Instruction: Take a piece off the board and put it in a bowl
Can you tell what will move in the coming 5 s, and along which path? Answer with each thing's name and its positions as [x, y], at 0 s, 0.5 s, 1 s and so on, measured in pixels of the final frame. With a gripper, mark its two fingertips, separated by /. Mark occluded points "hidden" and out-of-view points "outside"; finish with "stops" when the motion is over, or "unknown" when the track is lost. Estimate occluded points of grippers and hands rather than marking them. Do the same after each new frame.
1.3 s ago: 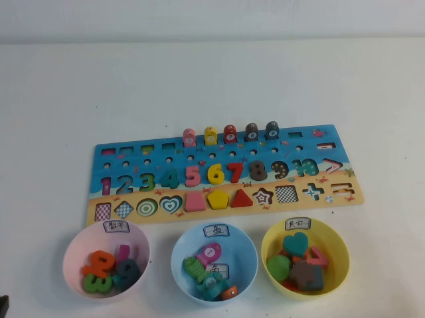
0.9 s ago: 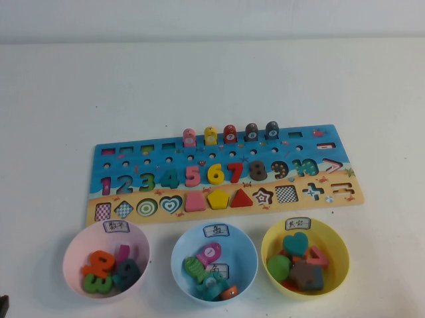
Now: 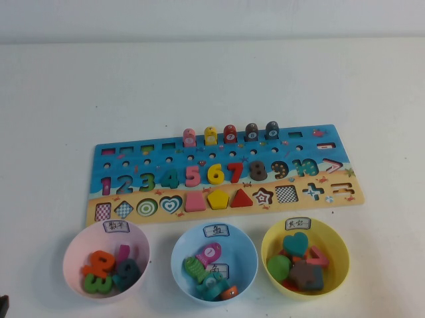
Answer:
dark blue fish piece numbered 9: [272, 131] [272, 131] [272, 131] [272, 131] [272, 131] [272, 131] [272, 131] [272, 131] [272, 131] [273, 131] [277, 122]
robot's right gripper: outside outside [424, 212]/[424, 212] [302, 146]/[308, 146] [269, 121]/[287, 119] [266, 120]/[285, 117] [265, 118]/[284, 115] [265, 128]/[283, 125] [264, 126]/[283, 123] [264, 131]/[282, 128] [267, 128]/[278, 126]

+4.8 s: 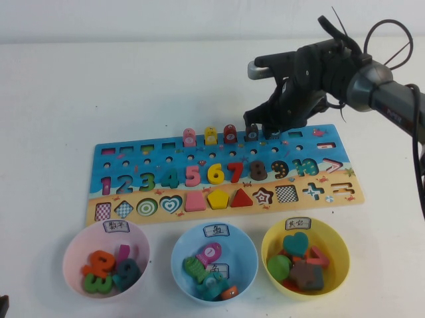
dark blue fish piece numbered 9: [274, 131] [280, 112] [281, 129] [238, 217] [237, 260] [235, 269] stops
robot's right gripper: [267, 131]/[278, 128] [272, 113]/[283, 110] [275, 116]/[287, 112] [227, 219]/[240, 212] [227, 265]/[239, 257] [219, 277]/[244, 260] [245, 220]/[248, 218] [356, 283]/[356, 283] [373, 291]/[373, 290] outside outside

